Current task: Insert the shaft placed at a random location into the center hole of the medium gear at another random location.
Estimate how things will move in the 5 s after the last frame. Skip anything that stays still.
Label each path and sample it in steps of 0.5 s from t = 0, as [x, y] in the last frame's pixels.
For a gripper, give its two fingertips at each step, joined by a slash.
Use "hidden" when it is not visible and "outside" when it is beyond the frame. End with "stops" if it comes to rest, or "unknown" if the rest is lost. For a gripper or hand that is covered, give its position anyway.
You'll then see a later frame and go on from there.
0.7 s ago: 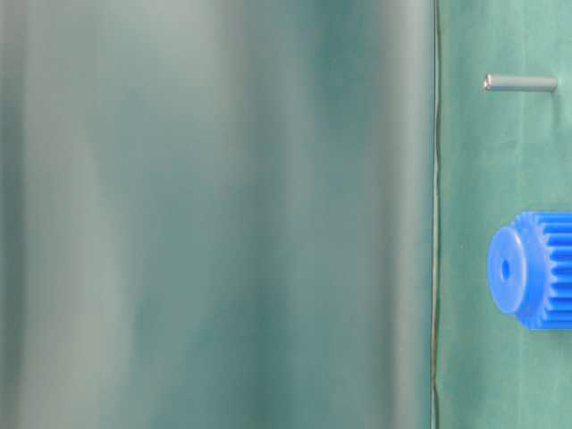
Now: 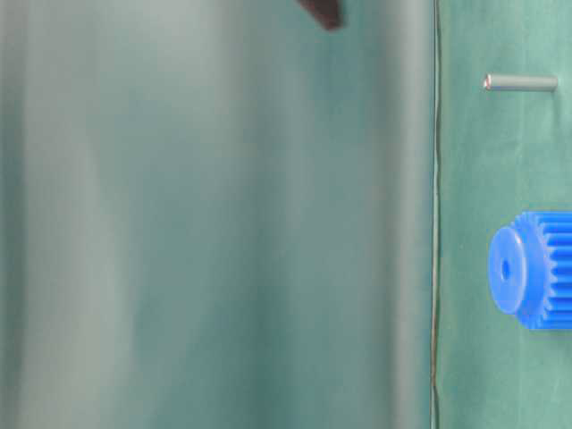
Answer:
silver metal shaft: [520, 83] [520, 83] [520, 83] [519, 82] [480, 90] [441, 98] [429, 106] [429, 178] [432, 251] [439, 267] [461, 274]
black robot gripper: [333, 27]/[329, 21] [433, 74]/[414, 69] [481, 94]/[464, 88] [494, 95]/[489, 88] [454, 103]/[450, 96] [415, 111]/[411, 104] [404, 119]/[400, 112] [403, 192]/[399, 184] [405, 266]/[401, 258] [411, 282]/[407, 274] [434, 291]/[430, 282]

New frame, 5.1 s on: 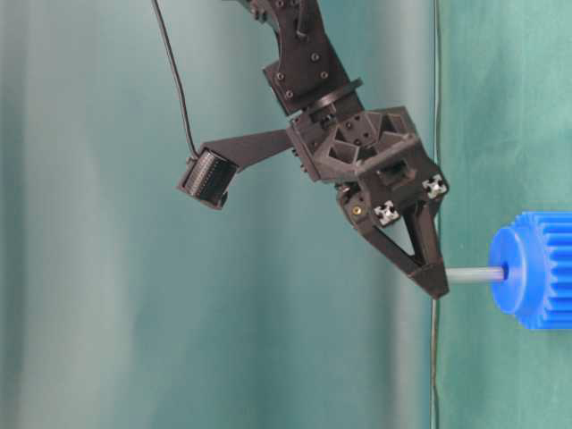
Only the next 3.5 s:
silver metal shaft: [467, 275] [440, 278] [449, 272] [488, 271] [511, 270] [521, 269] stops
black robot gripper: [441, 293]/[436, 284] [411, 294]/[408, 286] [420, 288]/[416, 280] [461, 288]/[457, 280] [485, 286]/[480, 278] [496, 288]/[491, 279] [466, 293]/[458, 281] [394, 265]/[384, 253]

